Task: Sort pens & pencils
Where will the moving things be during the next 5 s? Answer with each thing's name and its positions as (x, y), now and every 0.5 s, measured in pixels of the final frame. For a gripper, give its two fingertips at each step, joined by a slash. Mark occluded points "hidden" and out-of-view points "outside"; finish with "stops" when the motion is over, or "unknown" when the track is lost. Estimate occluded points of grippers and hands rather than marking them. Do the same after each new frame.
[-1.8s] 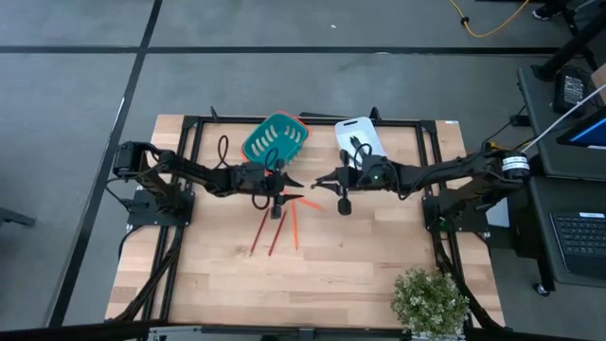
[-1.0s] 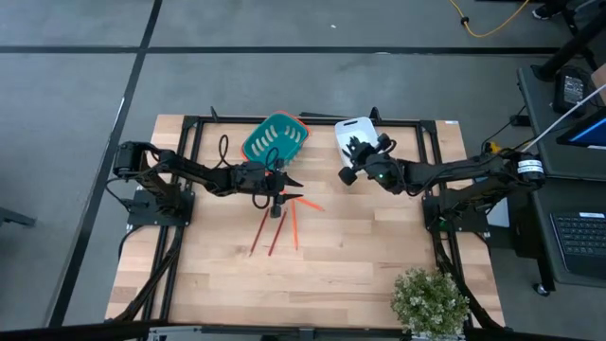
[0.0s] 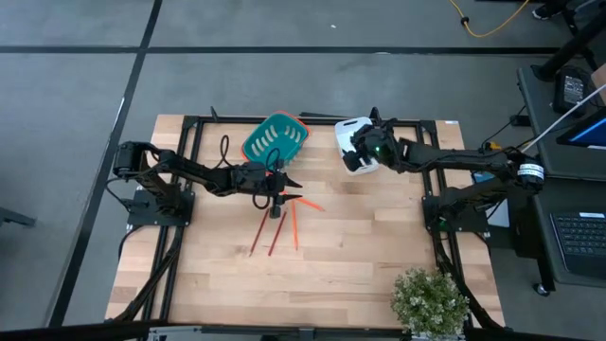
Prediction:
robot's left gripper: (303, 188)/(303, 196) (303, 188)/(302, 197) (303, 189)/(302, 197) (303, 189)/(302, 197) (301, 181)/(302, 189) (299, 182)/(300, 190) (279, 188)/(281, 196) (271, 208)/(274, 216) (266, 218)/(268, 221) (257, 229)/(259, 232) (258, 225)/(260, 227)
robot's right gripper: (352, 137)/(354, 136) (360, 141)/(362, 139) (359, 143)/(360, 142) (353, 151)/(355, 149) (348, 149)/(355, 141) (347, 153)/(353, 144) (342, 147)/(347, 137) (344, 176)/(346, 164) (344, 199)/(343, 187) stops

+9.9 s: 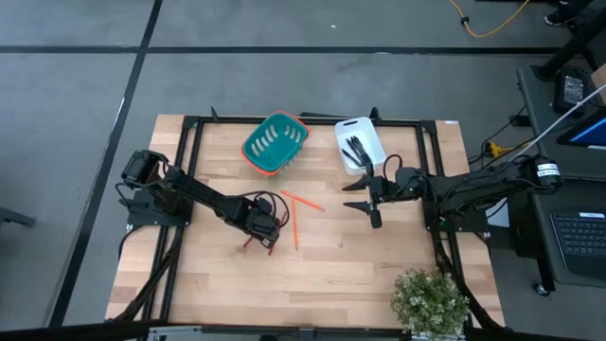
red pencil: (261, 230) (263, 228) (265, 225) (264, 216) (263, 206) (265, 190) (268, 174) (270, 155) (268, 142) (268, 138) (269, 135)
robot's left gripper: (258, 232)/(258, 232) (261, 230)/(261, 230) (265, 226)/(266, 227) (271, 212)/(271, 213) (269, 202)/(269, 202) (267, 188)/(268, 188) (272, 169)/(273, 170) (273, 151)/(273, 151) (272, 137)/(273, 138) stops

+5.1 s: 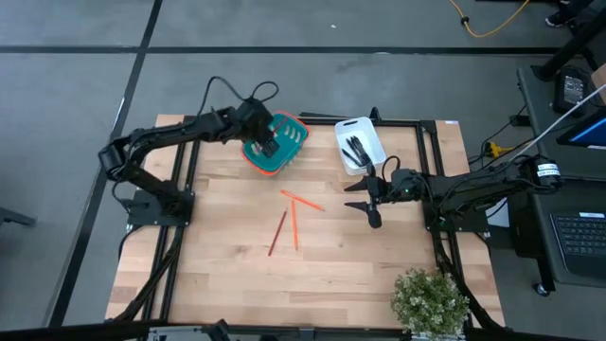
red pencil: (270, 134) (274, 140) (274, 144) (284, 140) (291, 137) stops
robot's left gripper: (272, 134)/(273, 134) (277, 142)/(277, 143) (272, 144)/(272, 144) (272, 141)/(274, 144) (275, 141)/(276, 144) (282, 147)/(282, 149) (299, 175)/(298, 182) (302, 189)/(300, 196) (304, 194)/(302, 200) stops
robot's right gripper: (345, 204)/(344, 191) (345, 204)/(344, 191) (345, 204)/(345, 191) (345, 204)/(345, 191) (345, 197)/(346, 184) (342, 193)/(343, 179) (341, 192)/(343, 178) (342, 197)/(342, 183) stops

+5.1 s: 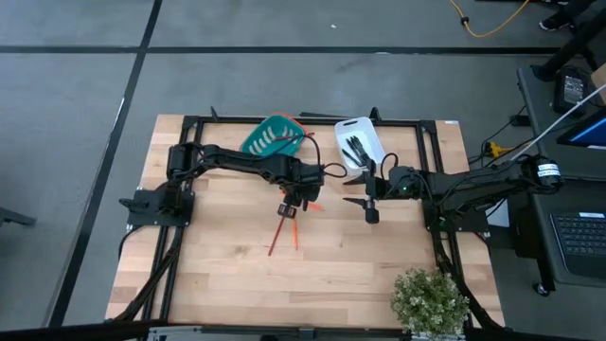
orange pencil: (302, 201) (302, 201) (302, 201) (302, 201) (302, 201) (303, 202) (303, 201) (306, 196) (313, 186) stops
robot's left gripper: (302, 194)/(300, 200) (301, 195)/(299, 201) (302, 195)/(300, 201) (298, 197)/(296, 203) (297, 200)/(295, 205) (296, 204)/(295, 204) (297, 203)/(297, 203) (301, 196)/(301, 196) (304, 189)/(304, 189) (308, 179)/(306, 185) (306, 176)/(305, 181)

